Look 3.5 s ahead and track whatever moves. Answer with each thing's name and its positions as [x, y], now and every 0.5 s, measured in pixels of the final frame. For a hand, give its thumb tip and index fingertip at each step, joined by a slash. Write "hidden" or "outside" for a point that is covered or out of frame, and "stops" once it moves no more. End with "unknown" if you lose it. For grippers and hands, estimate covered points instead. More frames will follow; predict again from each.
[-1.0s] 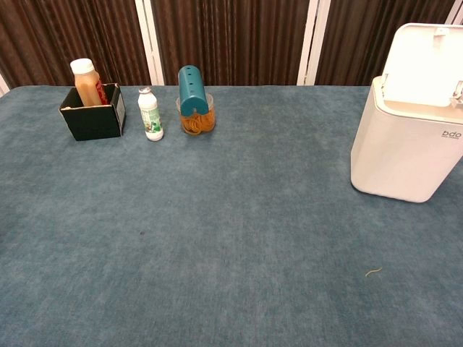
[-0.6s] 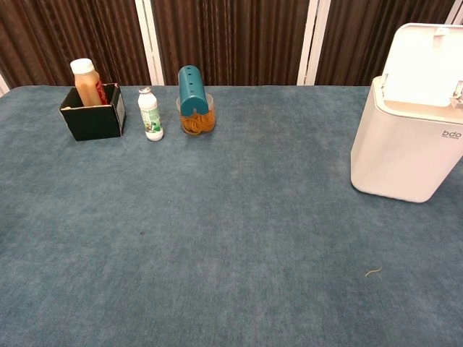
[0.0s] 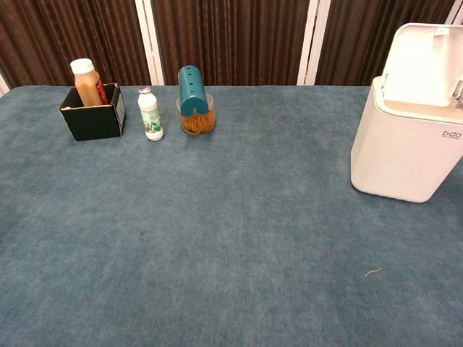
white trash bin lid: [426, 64] [426, 64] [426, 64] [428, 67] [424, 98] stops
black robot hand: outside outside [460, 25]/[443, 13] [462, 45]/[444, 31] [462, 103]/[422, 98] [462, 106]/[420, 100] outside outside

